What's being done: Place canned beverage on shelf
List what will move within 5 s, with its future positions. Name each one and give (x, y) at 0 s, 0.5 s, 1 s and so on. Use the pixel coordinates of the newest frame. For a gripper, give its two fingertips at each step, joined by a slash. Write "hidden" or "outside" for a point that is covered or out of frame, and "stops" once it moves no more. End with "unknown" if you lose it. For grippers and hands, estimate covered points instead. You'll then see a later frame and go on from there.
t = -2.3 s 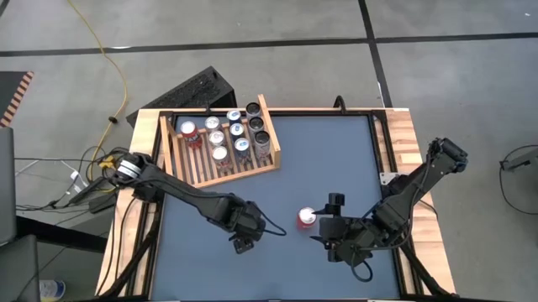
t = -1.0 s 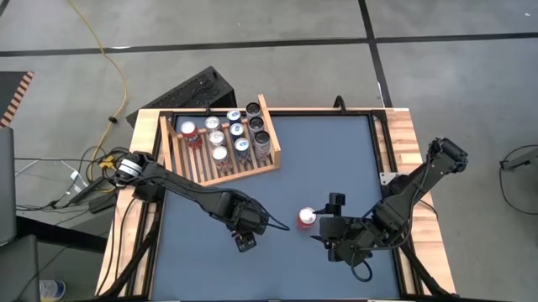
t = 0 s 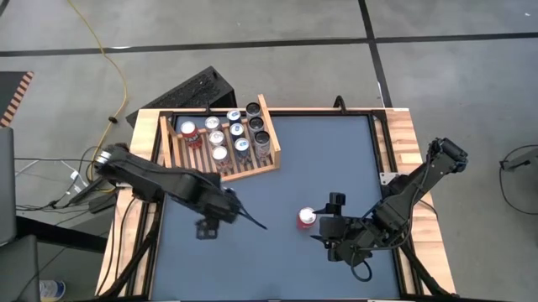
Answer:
red soda can: hidden (197, 182) (199, 154) (196, 149) stops
robot's left gripper: (220, 203)/(219, 222) (191, 176)/(194, 192) (195, 147)/(199, 162) (187, 146)/(192, 159) (191, 143)/(194, 156) (196, 144)/(197, 157) (194, 145)/(195, 158) (192, 143)/(194, 156) stops
robot's right gripper: (312, 234)/(313, 214) (309, 229)/(311, 209) (308, 225)/(311, 206) (308, 223)/(311, 204) (307, 219)/(309, 200) stops

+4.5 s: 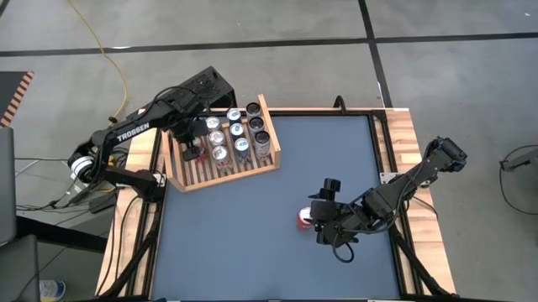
robot's left gripper: (193, 139)/(197, 154) (193, 140)/(197, 155) (190, 131)/(196, 148) (201, 138)/(206, 154) (200, 155)/(200, 157) (194, 155)/(194, 155) (185, 156)/(185, 156) (204, 148)/(204, 148) (205, 151)/(205, 151) (197, 151)/(197, 151) (194, 150)/(194, 150)

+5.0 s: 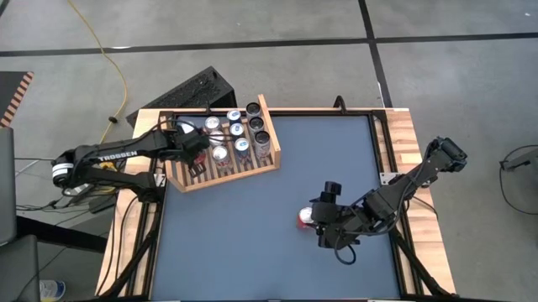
red soda can: (306, 218) (306, 218) (306, 218) (306, 218) (306, 218) (306, 218) (306, 218) (306, 218) (292, 224) (263, 234) (244, 228)
robot's left gripper: (194, 150)/(194, 150) (196, 158)/(196, 158) (237, 197)/(237, 199) (280, 211)/(276, 226) (309, 209)/(306, 228) (312, 200)/(310, 223) (313, 204)/(310, 227) (310, 209)/(308, 227) (293, 216)/(288, 232) (266, 234)/(255, 247) (248, 220)/(240, 236)
robot's right gripper: (307, 222)/(309, 203) (307, 221)/(309, 202) (309, 219)/(311, 200) (325, 213)/(328, 194) (331, 221)/(335, 201) (331, 224)/(335, 203) (331, 223)/(335, 203) (331, 224)/(335, 204) (330, 225)/(334, 205) (324, 234)/(326, 214) (318, 228)/(321, 209)

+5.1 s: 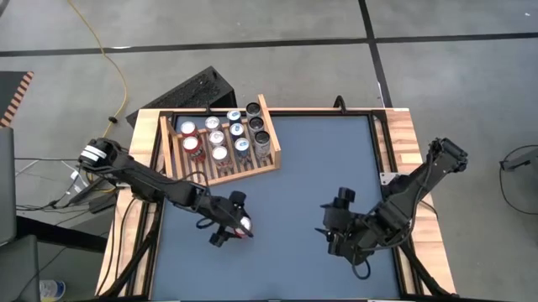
robot's left gripper: (247, 219)/(240, 235) (244, 208)/(239, 229) (238, 211)/(232, 234) (244, 202)/(237, 225) (251, 210)/(242, 232) (252, 209)/(244, 231) (252, 209)/(246, 229) (243, 213)/(237, 228) (221, 202)/(216, 219) (203, 179)/(202, 195) (198, 168)/(198, 183)

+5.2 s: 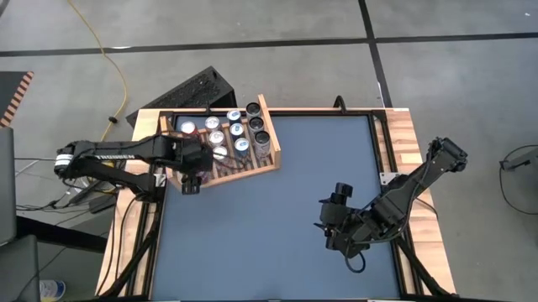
robot's left gripper: (202, 163)/(202, 178) (199, 159)/(199, 174) (195, 157)/(196, 172) (196, 157)/(197, 171) (198, 156)/(199, 170) (199, 152)/(201, 170) (198, 152)/(200, 170) (197, 150)/(200, 168) (195, 148)/(198, 166) (202, 162)/(195, 186) (212, 194)/(197, 222)
robot's right gripper: (316, 222)/(319, 203) (316, 222)/(319, 203) (313, 216)/(317, 197) (313, 215)/(317, 197) (313, 215)/(317, 197) (313, 215)/(317, 197) (313, 215)/(317, 197) (313, 215)/(317, 197) (312, 216)/(316, 197) (266, 206)/(267, 186) (298, 184)/(299, 161)

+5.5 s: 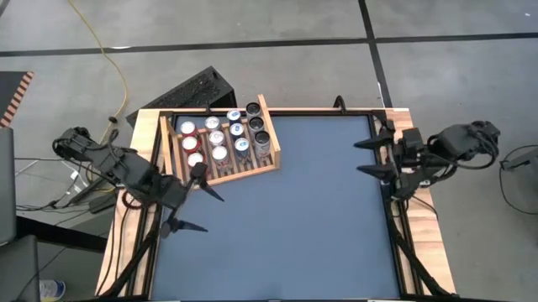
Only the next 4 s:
robot's left gripper: (225, 201)/(211, 229) (200, 181)/(185, 208) (184, 174)/(170, 198) (189, 177)/(178, 199) (198, 200)/(182, 220) (202, 202)/(188, 221) (208, 197)/(198, 217) (210, 193)/(201, 213) (210, 193)/(203, 213)
robot's right gripper: (356, 167)/(353, 146) (372, 164)/(366, 146) (376, 169)/(369, 152) (367, 178)/(361, 161) (354, 188)/(349, 171) (351, 191)/(346, 174) (343, 190)/(341, 174) stops

